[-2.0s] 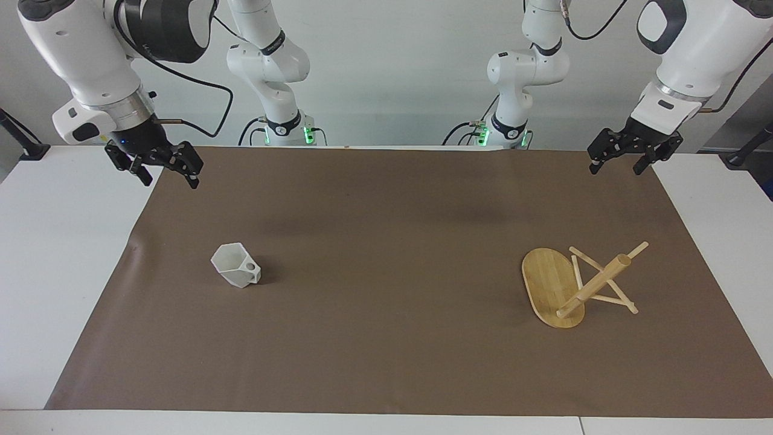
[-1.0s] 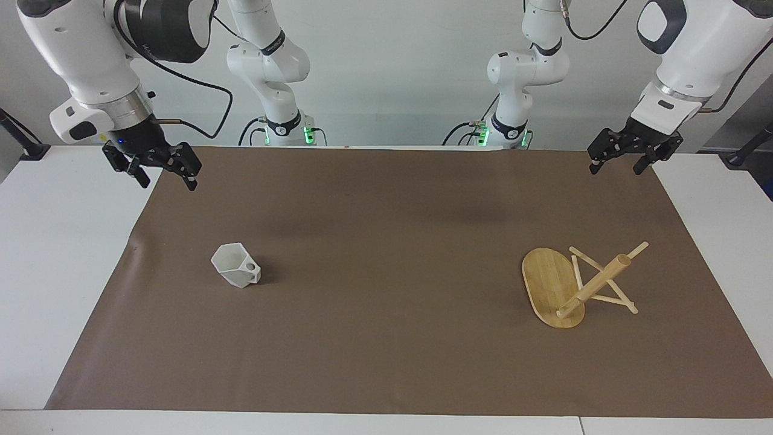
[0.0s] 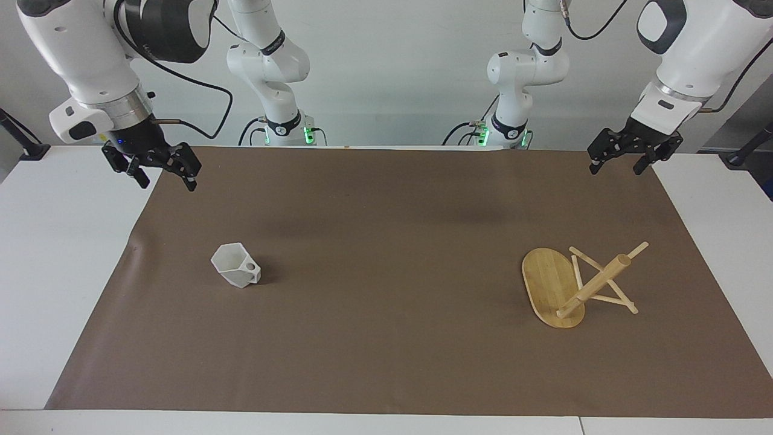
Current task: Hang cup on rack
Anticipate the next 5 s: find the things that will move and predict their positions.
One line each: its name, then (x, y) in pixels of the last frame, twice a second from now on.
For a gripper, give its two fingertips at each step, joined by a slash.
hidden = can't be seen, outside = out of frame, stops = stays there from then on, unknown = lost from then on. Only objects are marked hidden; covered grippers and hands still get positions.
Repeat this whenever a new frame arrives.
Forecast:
left gripper: (145, 186)/(192, 190) (146, 189)/(192, 193) (153, 211)/(197, 215) (172, 230)/(212, 233) (183, 243)/(222, 247) (188, 248)/(225, 254) (190, 250)/(225, 258) (192, 251)/(225, 260) (197, 255)/(224, 262) (206, 258)/(220, 262) (211, 260)/(216, 261)

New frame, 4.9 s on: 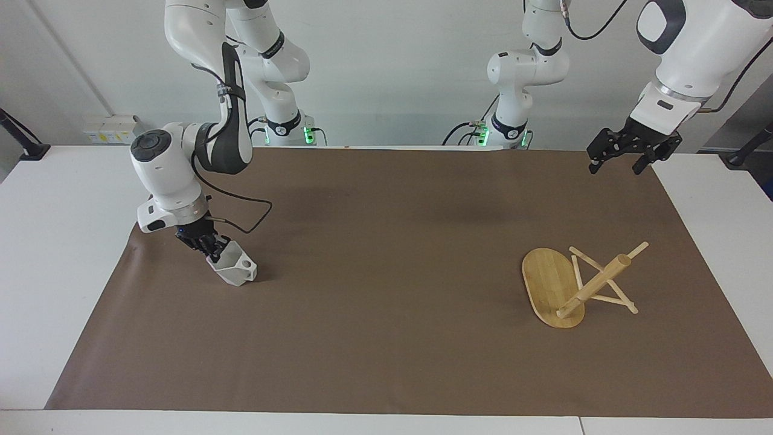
white hexagonal cup: (232, 263) (233, 263) (242, 255) (292, 230) (340, 207) (388, 190) (429, 174) (446, 166) (448, 165) (449, 164) (456, 168)
left gripper: (211, 260)/(216, 261) (211, 260)/(216, 261) (220, 253)/(225, 254) (267, 228)/(273, 229) (315, 207)/(321, 207) (362, 192)/(368, 190) (402, 177)/(408, 174) (420, 169)/(426, 166) (422, 168)/(428, 166) (417, 173)/(432, 165) (408, 176)/(438, 161)
right gripper: (593, 172)/(636, 173) (581, 170)/(618, 165) (560, 170)/(567, 158) (536, 166)/(540, 145) (514, 174)/(511, 147) (488, 195)/(479, 163) (463, 201)/(457, 166) (455, 199)/(452, 162) (453, 197)/(452, 162) (454, 196)/(454, 162) (464, 199)/(462, 165)

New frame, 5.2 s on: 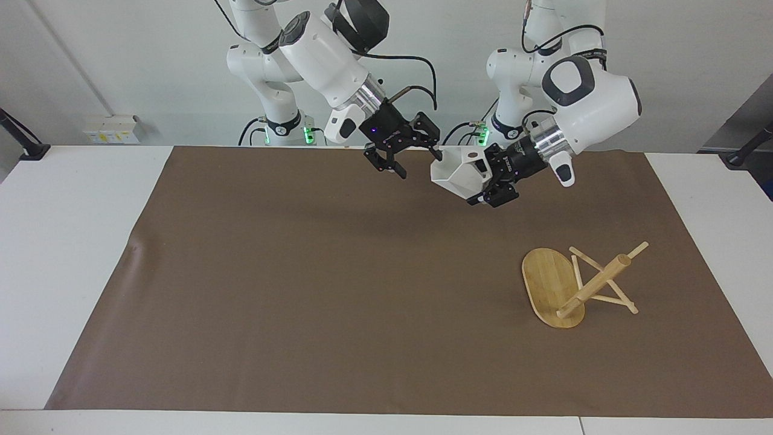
white hexagonal cup: (460, 172) (488, 195) (507, 220) (521, 236) (534, 246) (543, 252) (553, 259) (557, 262) (564, 265) (563, 271) (572, 277)
left gripper: (403, 176)/(440, 158) (399, 179)/(436, 162) (368, 195)/(407, 180) (313, 213)/(355, 201) (256, 220)/(299, 213) (219, 204)/(264, 200) (203, 188)/(248, 186) (191, 175)/(237, 173) (170, 170)/(218, 170) (158, 167)/(207, 168) (156, 170)/(205, 171)
right gripper: (470, 202)/(467, 168) (503, 220)/(495, 186) (526, 237)/(510, 204) (543, 245)/(519, 217) (559, 249)/(527, 228) (567, 252)/(531, 235) (577, 255)/(536, 241) (581, 258)/(539, 246) (588, 261)/(545, 250) (591, 262)/(540, 253) (595, 261)/(541, 249)

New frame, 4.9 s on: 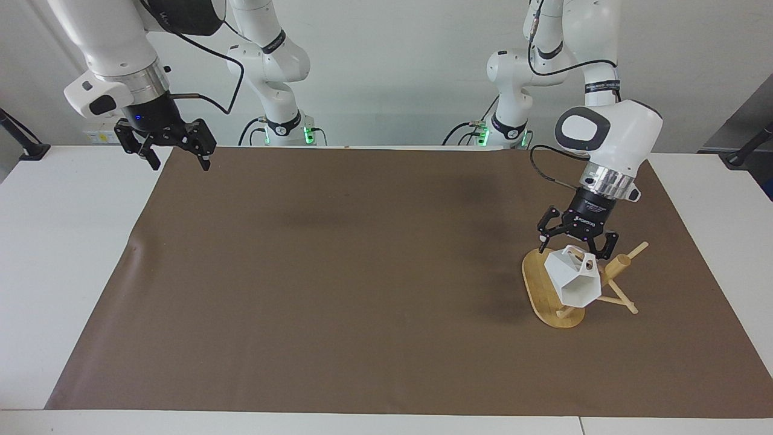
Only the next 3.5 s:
right gripper: (595, 262)/(541, 251) (591, 256)/(544, 238) (587, 232)/(550, 206) (594, 207)/(569, 178) (606, 189)/(610, 168) (592, 174)/(625, 164) (594, 154)/(636, 150) (591, 156)/(633, 152)

